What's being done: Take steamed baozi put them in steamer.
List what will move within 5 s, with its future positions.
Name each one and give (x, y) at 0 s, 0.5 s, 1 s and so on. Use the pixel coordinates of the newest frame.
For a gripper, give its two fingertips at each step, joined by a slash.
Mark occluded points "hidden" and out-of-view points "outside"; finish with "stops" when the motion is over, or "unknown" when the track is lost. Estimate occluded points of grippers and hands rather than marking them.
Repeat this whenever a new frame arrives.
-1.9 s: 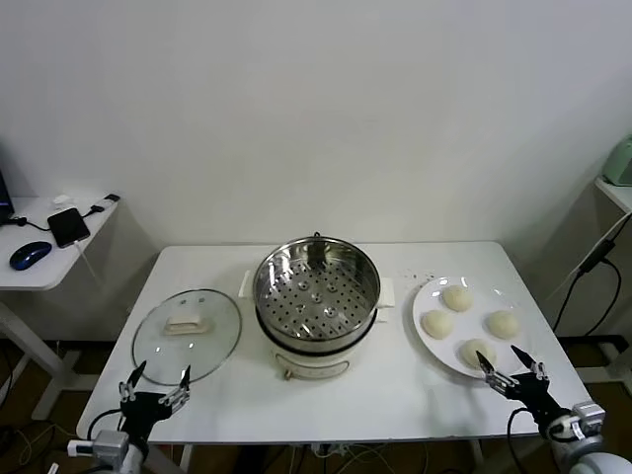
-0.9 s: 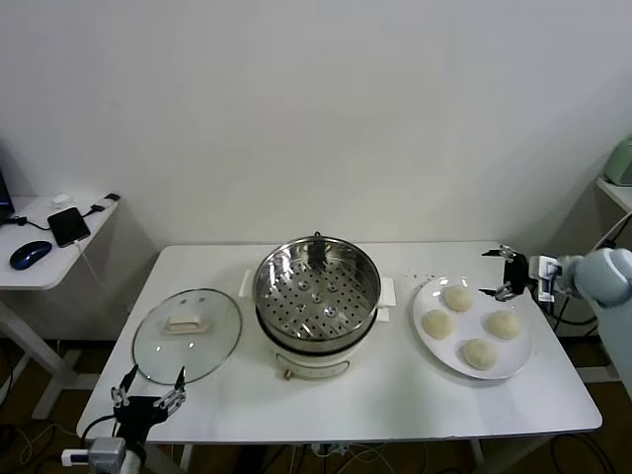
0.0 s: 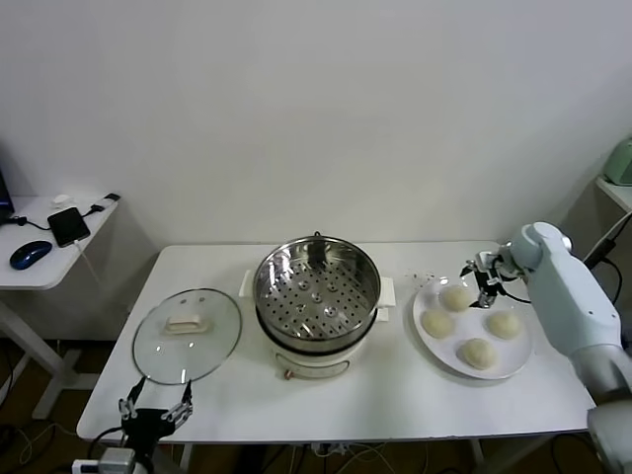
white baozi: (457, 297) (457, 297) (457, 297) (428, 273) (392, 242) (355, 211) (338, 231) (320, 252) (314, 262) (315, 265) (316, 269)
robot's left gripper: (143, 379)/(188, 381) (145, 382)/(190, 383) (146, 382)/(191, 384) (150, 382)/(194, 385) (147, 368)/(191, 370) (141, 364)/(186, 364) (142, 366)/(187, 365) (144, 368)/(188, 366) (149, 368)/(192, 367) stops
robot's right gripper: (461, 281)/(468, 312) (458, 285)/(465, 315) (457, 289)/(462, 314) (459, 277)/(462, 298) (412, 218)/(418, 239) (336, 211)/(349, 231) (315, 242)/(337, 254) (307, 255)/(329, 264) (304, 263)/(326, 272) (304, 257)/(337, 270) (334, 218)/(364, 243)

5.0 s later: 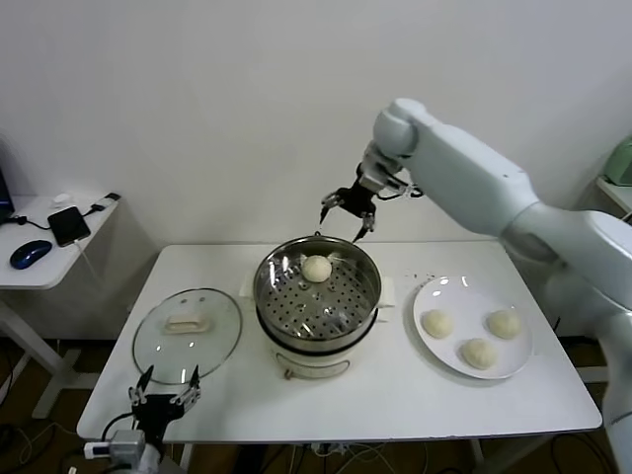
white baozi: (436, 323) (436, 323) (436, 323) (436, 323) (436, 323) (436, 323) (437, 319) (432, 289) (397, 276) (344, 283) (292, 290)
robot's left gripper: (151, 368)/(194, 367) (155, 361)/(198, 362) (158, 361)/(201, 362) (161, 364)/(203, 365) (161, 367)/(202, 368) (161, 369)/(202, 370) (162, 369)/(204, 370) (165, 361)/(206, 363) (166, 349)/(207, 352) (167, 344)/(207, 347) (171, 343)/(212, 345)
robot's right gripper: (334, 218)/(364, 243) (415, 238)/(426, 272) (440, 291)/(447, 326) (437, 299)/(445, 332) (434, 308)/(445, 339) (434, 310)/(443, 341) (436, 313)/(442, 335) (435, 279)/(441, 301) (390, 238)/(396, 259) (325, 257)/(327, 279) (287, 282)/(286, 303)

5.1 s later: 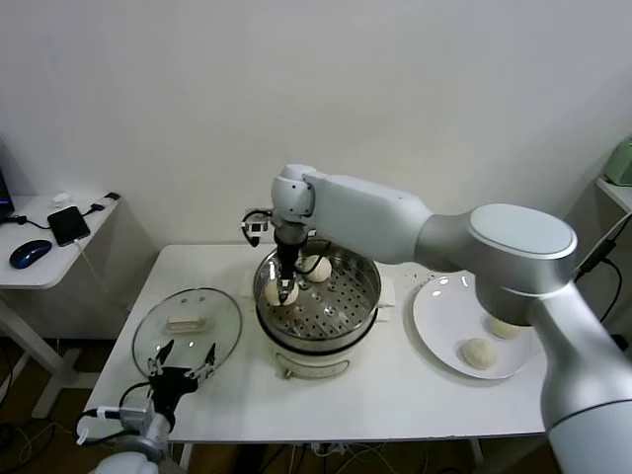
white baozi: (479, 354) (479, 354) (479, 354) (479, 354) (479, 354) (479, 354) (479, 354) (480, 348) (482, 341) (434, 277) (387, 275)
robot's left gripper: (171, 343)/(212, 345) (175, 342)/(215, 345) (177, 344)/(217, 346) (173, 352)/(214, 354) (170, 361)/(211, 362) (168, 365)/(209, 367) (167, 368)/(209, 370) (167, 369)/(208, 371) (169, 367)/(210, 369) (158, 365)/(201, 368) (154, 357)/(198, 358)
robot's right gripper: (284, 285)/(283, 306) (285, 282)/(284, 312) (311, 258)/(312, 289) (404, 255)/(414, 288) (458, 303)/(475, 337) (470, 327)/(486, 361) (471, 339)/(485, 372) (471, 342)/(483, 370) (476, 334)/(484, 354) (429, 269)/(437, 288) (344, 249)/(361, 265)

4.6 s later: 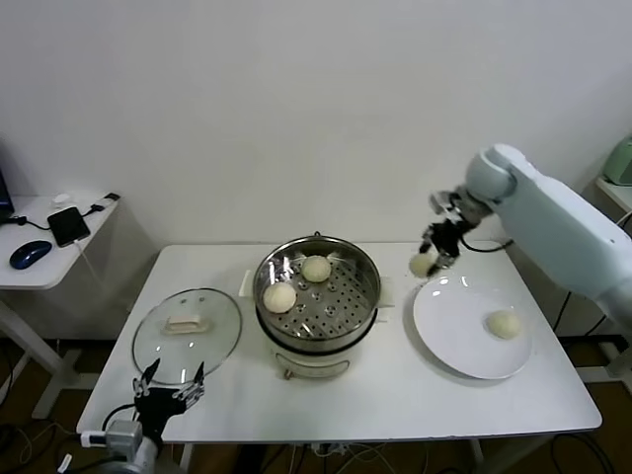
white baozi: (425, 264) (377, 278) (330, 291) (317, 311) (316, 321) stops
robot's left gripper: (158, 363)/(201, 365) (154, 356)/(198, 357) (153, 354)/(197, 354) (154, 354)/(198, 354) (155, 354)/(199, 355) (157, 354)/(201, 355) (158, 351)/(202, 351) (162, 354)/(205, 353) (162, 358)/(204, 357) stops
robot's right gripper: (412, 257)/(420, 275) (332, 254)/(351, 268) (311, 293)/(335, 296) (306, 319)/(329, 318) (304, 327)/(334, 325) (311, 298)/(351, 306) (363, 246)/(387, 276) (444, 258)/(456, 289) (475, 282)/(486, 313) (493, 301)/(503, 331) (497, 309)/(507, 340)

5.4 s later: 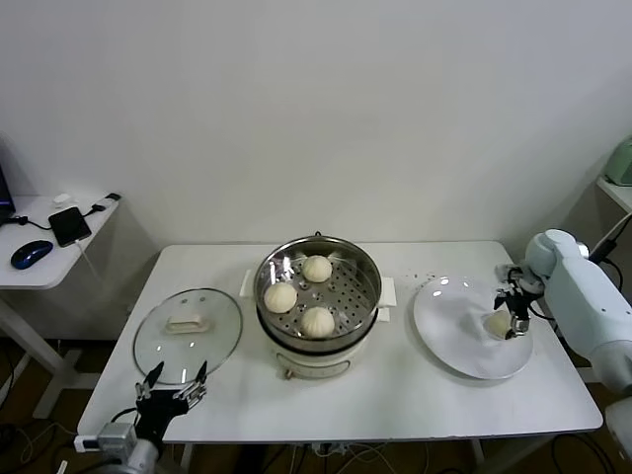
white baozi: (502, 324) (504, 323) (490, 288) (419, 243) (374, 255) (352, 274) (351, 280) (350, 286) stops
robot's left gripper: (161, 364)/(204, 363) (161, 365)/(204, 363) (161, 362)/(204, 361) (151, 361)/(195, 360) (153, 353)/(197, 353) (156, 352)/(199, 351) (158, 353)/(200, 352) (158, 354)/(201, 353) (157, 353)/(200, 352) (154, 338)/(198, 337) (146, 321)/(191, 319)
robot's right gripper: (497, 312)/(507, 342) (501, 316)/(507, 336) (491, 288)/(495, 306) (415, 231)/(418, 250) (360, 249)/(363, 268) (350, 274)/(353, 293) (353, 274)/(355, 293) (350, 279)/(351, 299) (351, 265)/(353, 297) (338, 214)/(332, 249) (389, 169)/(360, 192)

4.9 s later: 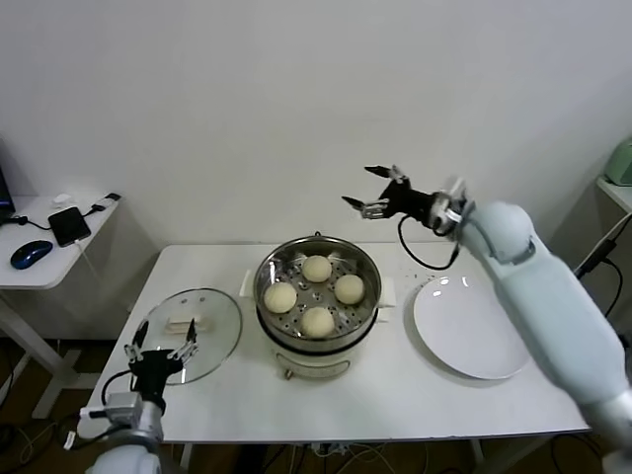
glass lid with white handle: (187, 336) (187, 336) (187, 336) (187, 336) (187, 336) (187, 336) (187, 336) (186, 336) (184, 334) (162, 312) (199, 291)
robot's left gripper: (145, 326)/(190, 323) (142, 304)/(184, 314) (154, 293)/(172, 317) (165, 296)/(173, 320) (170, 303)/(177, 327) (168, 299)/(175, 323) (171, 290)/(179, 313) (172, 298)/(177, 309) (171, 305)/(172, 307) (138, 286)/(140, 288) (154, 260)/(156, 262)
robot's right gripper: (369, 170)/(345, 199) (452, 224)/(419, 229) (476, 268)/(444, 266) (488, 285)/(456, 279) (494, 289)/(461, 283) (496, 294)/(464, 287) (500, 298)/(467, 292) (501, 301)/(468, 295) (500, 302)/(467, 296) (504, 299)/(471, 293) (502, 305)/(468, 299)

